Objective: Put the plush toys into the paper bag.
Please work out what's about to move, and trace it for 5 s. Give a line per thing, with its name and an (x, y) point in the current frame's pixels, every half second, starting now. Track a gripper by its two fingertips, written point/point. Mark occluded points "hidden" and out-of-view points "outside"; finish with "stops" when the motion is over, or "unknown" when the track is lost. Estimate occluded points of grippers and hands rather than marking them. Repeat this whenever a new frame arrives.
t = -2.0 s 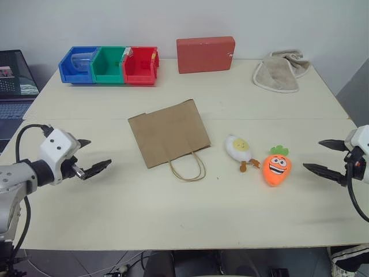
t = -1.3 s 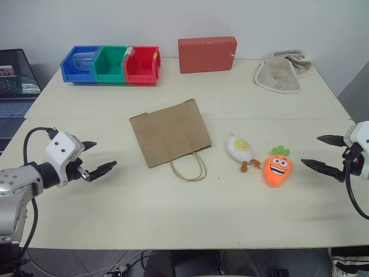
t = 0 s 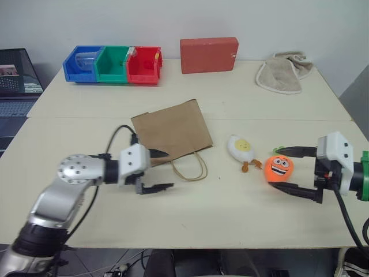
brown paper bag: (171, 134) (171, 134) (172, 133) (170, 132) (171, 131) (172, 130) (172, 120) (169, 124) (170, 125) stops
fried egg plush toy: (242, 151) (242, 151) (242, 151) (242, 151) (242, 151) (242, 151) (242, 151) (242, 151) (242, 151) (242, 151) (228, 149)
left gripper: (170, 155)/(174, 185) (188, 162)/(190, 185) (190, 174)/(190, 176) (189, 156)/(189, 159) (194, 141)/(194, 144) (193, 126)/(193, 129) (180, 61)/(181, 64) (183, 87)/(184, 90) (188, 109)/(189, 111) (190, 115)/(190, 117) (188, 114)/(188, 116)
right gripper: (275, 151)/(268, 183) (262, 158)/(256, 190) (259, 160)/(253, 193) (214, 162)/(212, 169) (189, 150)/(188, 152) (181, 146)/(180, 148) (182, 145)/(181, 148) (181, 143)/(180, 145) (189, 133)/(184, 141) (234, 139)/(223, 160) (234, 143)/(225, 162)

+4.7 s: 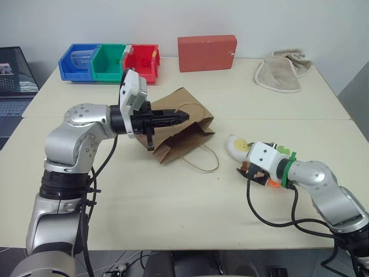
fried egg plush toy: (242, 151) (219, 148) (196, 144) (182, 138) (178, 139) (180, 141) (180, 141) (180, 141) (179, 141) (176, 136) (174, 132)
orange carrot plush toy: (278, 168) (278, 168) (278, 168) (278, 168) (278, 168) (279, 168) (281, 167) (255, 156) (207, 137) (190, 125) (184, 118)
left gripper: (189, 115)/(189, 118) (187, 112)/(188, 115) (186, 109)/(186, 111) (188, 109)/(188, 112) (189, 110)/(190, 112) (190, 110)/(191, 112) (190, 111)/(191, 113) (189, 107)/(189, 109) (188, 102)/(188, 105) stops
right gripper: (248, 144)/(236, 168) (225, 143)/(218, 158) (202, 142)/(199, 148) (188, 134)/(183, 142) (191, 130)/(184, 149) (233, 143)/(226, 173) (280, 163)/(275, 183) (260, 153)/(256, 164) (212, 135)/(211, 144) (191, 125)/(188, 132) (187, 117)/(178, 130)

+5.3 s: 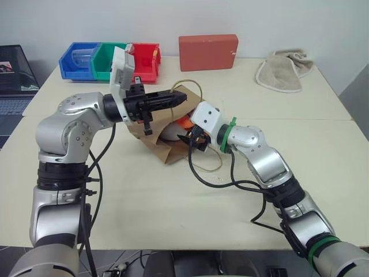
brown paper bag: (172, 123) (172, 123) (171, 123) (174, 123) (188, 124) (202, 129) (203, 129) (203, 129) (205, 129) stops
fried egg plush toy: (174, 132) (174, 131) (174, 131) (177, 131) (191, 132) (202, 138) (204, 139) (204, 139) (204, 139) (206, 140) (207, 141)
orange carrot plush toy: (185, 118) (185, 117) (183, 117) (185, 116) (196, 113) (210, 124) (212, 125) stops
left gripper: (186, 95)/(187, 98) (186, 93)/(186, 96) (186, 93)/(187, 96) (185, 91)/(185, 93) (180, 79)/(182, 82) (191, 70)/(193, 73) (176, 69)/(187, 83) (148, 104)/(156, 122) (163, 116)/(174, 135) (165, 120)/(174, 141) (175, 122)/(185, 137)
right gripper: (193, 113)/(177, 136) (199, 110)/(191, 141) (220, 139)/(208, 157) (216, 147)/(212, 153) (231, 133)/(230, 136) (240, 111)/(239, 114) (256, 89)/(242, 98) (269, 102)/(258, 130) (245, 122)/(237, 156) (242, 128)/(235, 161) (238, 128)/(230, 162)

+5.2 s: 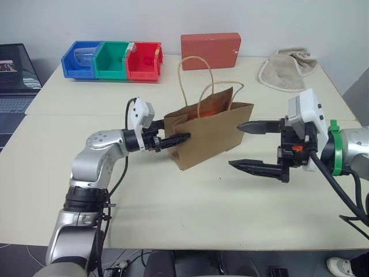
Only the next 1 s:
brown paper bag: (208, 130) (209, 131) (229, 144)
fried egg plush toy: (207, 141) (208, 140) (224, 153)
orange carrot plush toy: (214, 127) (215, 127) (232, 141)
left gripper: (180, 122)/(191, 135) (186, 129)/(188, 131) (203, 137)/(205, 139)
right gripper: (236, 127)/(228, 162) (235, 127)/(226, 161) (270, 133)/(257, 169)

